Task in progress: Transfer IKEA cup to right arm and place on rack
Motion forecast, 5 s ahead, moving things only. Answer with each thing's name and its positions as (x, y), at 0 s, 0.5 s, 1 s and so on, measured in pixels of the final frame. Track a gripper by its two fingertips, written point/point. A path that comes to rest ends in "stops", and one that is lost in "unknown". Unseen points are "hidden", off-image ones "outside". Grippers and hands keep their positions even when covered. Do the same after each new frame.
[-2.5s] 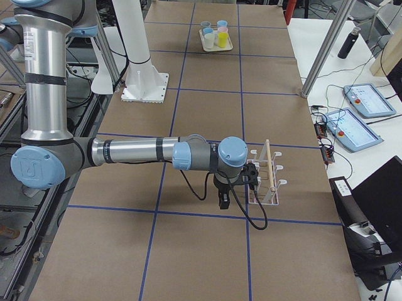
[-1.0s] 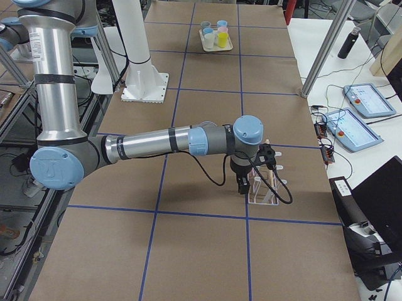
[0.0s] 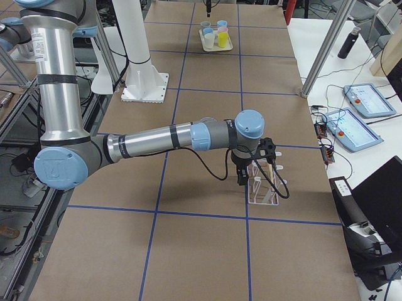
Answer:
grey cup: (205, 27) (205, 27) (205, 27) (206, 25) (206, 23) (207, 16) hidden hidden (243, 18) (244, 28) (245, 35)
robot's left gripper: (206, 12)/(207, 17) (204, 15)/(205, 20) (204, 18)/(204, 23) (204, 21)/(204, 25) (203, 22)/(203, 22) (206, 9)/(206, 9) outside outside (238, 15)/(238, 15) (239, 30)/(239, 30) (238, 37)/(238, 36)
robot's right gripper: (236, 161)/(240, 181) (236, 161)/(239, 181) (236, 161)/(239, 181) (236, 160)/(239, 181) (237, 157)/(241, 178) (243, 144)/(246, 165) (252, 123)/(255, 141) (258, 95)/(259, 112) (260, 79)/(259, 96) (258, 59)/(253, 76) (252, 44)/(246, 61)

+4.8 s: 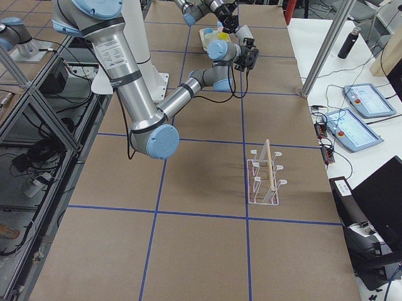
grey cup: (244, 34) (245, 37) (245, 39) (243, 41) (240, 44) (238, 43) (240, 45) (249, 54) (263, 79) (278, 105) (277, 141)
robot's left gripper: (238, 36)/(238, 36) (238, 39)/(238, 39) (235, 43)/(235, 43) (232, 46)/(232, 46) (230, 49)/(230, 49) (229, 49)/(229, 49) (228, 49)/(230, 47) (226, 50)/(233, 37) (226, 51)/(233, 36) (226, 53)/(231, 41) (224, 55)/(230, 45)
robot's right gripper: (254, 48)/(248, 65) (248, 38)/(241, 55) (245, 37)/(238, 54) (244, 39)/(237, 55) (244, 39)/(237, 56) (245, 38)/(238, 55) (246, 42)/(241, 54) (257, 49)/(251, 61) (275, 67)/(270, 81) (285, 99)/(283, 114) (285, 139)/(285, 154)

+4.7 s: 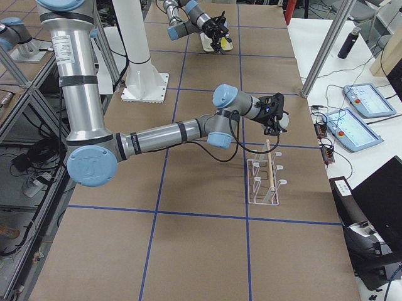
grey cup: (280, 119) (275, 154) (271, 164) (266, 168) (262, 171) (264, 172) (264, 172) (261, 177) (255, 184) stops
robot's left gripper: (225, 53)/(230, 42) (224, 55)/(230, 46) (223, 56)/(229, 48) (223, 56)/(229, 49) (222, 57)/(228, 50) (222, 58)/(228, 50) (222, 58)/(228, 51) (222, 58)/(228, 51) (222, 56)/(228, 49) (226, 38)/(232, 34) (227, 20)/(230, 22)
robot's right gripper: (286, 113)/(285, 128) (284, 152)/(284, 167) (274, 164)/(273, 177) (266, 166)/(266, 179) (271, 169)/(270, 182) (275, 169)/(274, 182) (275, 170)/(275, 182) (273, 167)/(273, 181) (270, 159)/(271, 176) (268, 147)/(269, 166) (262, 118)/(261, 138)

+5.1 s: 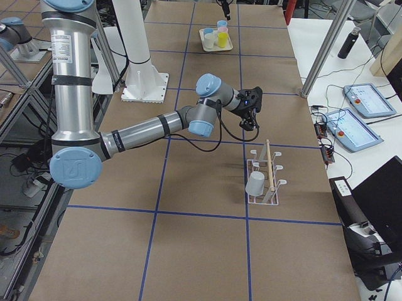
light blue cup: (208, 33) (208, 33) (208, 33) (208, 33) (208, 33) (208, 33) (208, 26) (218, 16) (228, 6) (234, 6) (235, 16)
robot's left gripper: (226, 17)/(228, 20) (219, 15)/(219, 20) (213, 17)/(214, 22) (208, 24)/(208, 28) (206, 28)/(206, 30) (206, 29)/(206, 29) (205, 21)/(205, 21) (210, 6)/(210, 6) outside (232, 1)/(232, 0) (233, 19)/(233, 19)
robot's right gripper: (260, 108)/(258, 128) (251, 87)/(248, 106) (245, 83)/(242, 102) (244, 84)/(241, 102) (243, 84)/(241, 102) (243, 84)/(241, 101) (244, 81)/(242, 99) (244, 80)/(242, 98) (244, 78)/(241, 96) (245, 67)/(242, 86) (244, 58)/(240, 77)

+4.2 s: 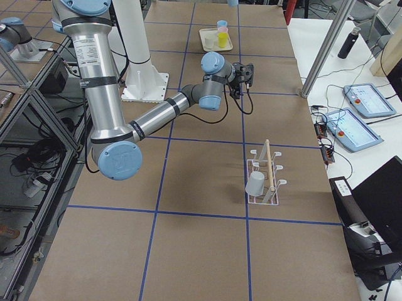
light blue cup: (233, 1) (235, 11) (236, 21) (238, 31) (239, 32) (240, 35) (237, 40) (236, 43) (238, 45) (243, 47) (256, 59)
robot's left gripper: outside (234, 10)/(234, 9) (232, 26)/(233, 26) (231, 34)/(232, 34) (233, 35)/(233, 34) (232, 39)/(232, 39) (228, 43)/(228, 42) (225, 46)/(225, 46) (225, 47)/(225, 47) (223, 48)/(227, 40) (220, 48)/(226, 33)
robot's right gripper: (244, 76)/(242, 94) (245, 61)/(241, 80) (244, 56)/(239, 75) (240, 49)/(235, 66) (236, 37)/(231, 54) (237, 33)/(231, 49) (240, 36)/(234, 52) (240, 37)/(234, 53) (239, 38)/(233, 52) (244, 41)/(239, 53) (264, 54)/(261, 67)

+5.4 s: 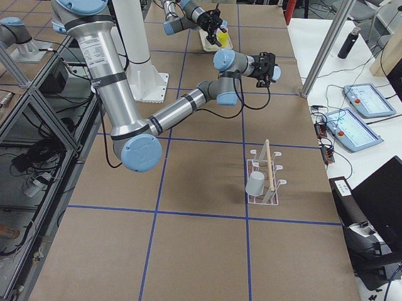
light blue cup: (271, 72) (266, 100) (261, 128) (256, 154) (256, 152) (257, 153) (258, 156) (260, 158) stops
robot's left gripper: (221, 45)/(225, 32) (223, 42)/(227, 35) (223, 40)/(227, 38) (223, 40)/(227, 38) (223, 41)/(227, 39) stops
robot's right gripper: (277, 68)/(275, 83) (280, 106)/(279, 120) (269, 137)/(267, 148) (263, 149)/(262, 159) (263, 147)/(262, 157) (264, 148)/(263, 157) (266, 151)/(265, 160) (268, 154)/(266, 163) stops

